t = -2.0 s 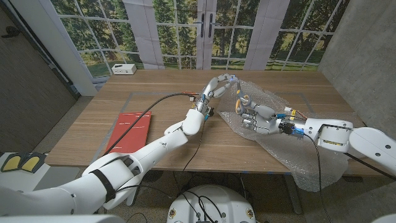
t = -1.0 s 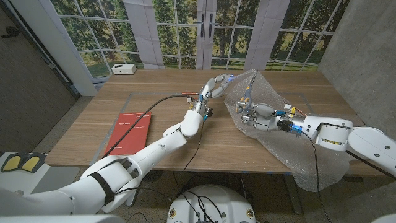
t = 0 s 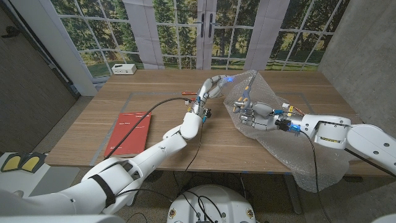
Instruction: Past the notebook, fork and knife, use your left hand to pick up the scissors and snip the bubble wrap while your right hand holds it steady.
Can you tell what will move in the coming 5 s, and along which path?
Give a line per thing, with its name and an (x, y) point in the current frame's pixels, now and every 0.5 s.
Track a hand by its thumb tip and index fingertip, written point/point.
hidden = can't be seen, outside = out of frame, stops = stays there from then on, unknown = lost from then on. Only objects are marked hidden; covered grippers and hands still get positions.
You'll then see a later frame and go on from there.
grey and orange scissors: (245, 95) (243, 95) (242, 95) (241, 96) (239, 96) (239, 97) (238, 97) (239, 98) (239, 101) (238, 102) (237, 103)
right robot hand: (237, 103)/(235, 110) (237, 103)/(235, 110) (236, 102)/(235, 110) (237, 100)/(233, 107) (237, 98)/(231, 104) (237, 97)/(229, 103) (237, 95)/(228, 103) (238, 94)/(226, 103) (238, 96)/(226, 107) (237, 97)/(224, 109) (236, 98)/(223, 110)

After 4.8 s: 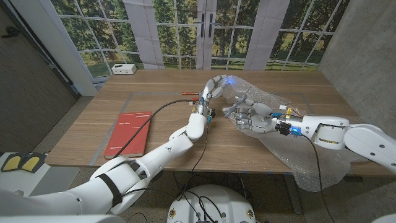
robot's left hand: (229, 83) (228, 79) (228, 76) (228, 76) (231, 75) (233, 78) (234, 80) (234, 82) (235, 83) (235, 81) (234, 79)

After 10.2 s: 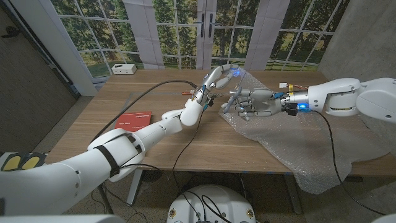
right robot hand: (230, 92)/(222, 106) (230, 94)/(222, 107) (230, 94)/(223, 107) (231, 94)/(223, 107) (232, 93)/(224, 106) (233, 92)/(226, 105) (234, 92)/(226, 103) (237, 96)/(229, 102) (238, 97)/(230, 102) (238, 95)/(230, 101) (239, 93)/(230, 99)

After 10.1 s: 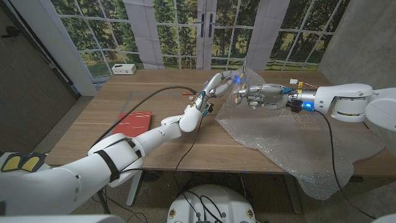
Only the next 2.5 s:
grey and orange scissors: (241, 84) (242, 83) (237, 85) (234, 88) stops
right robot hand: (241, 89)/(234, 92) (242, 88)/(235, 92) (241, 90)/(232, 94) (238, 90)/(230, 95) (237, 86)/(229, 95) (234, 84)/(225, 95)

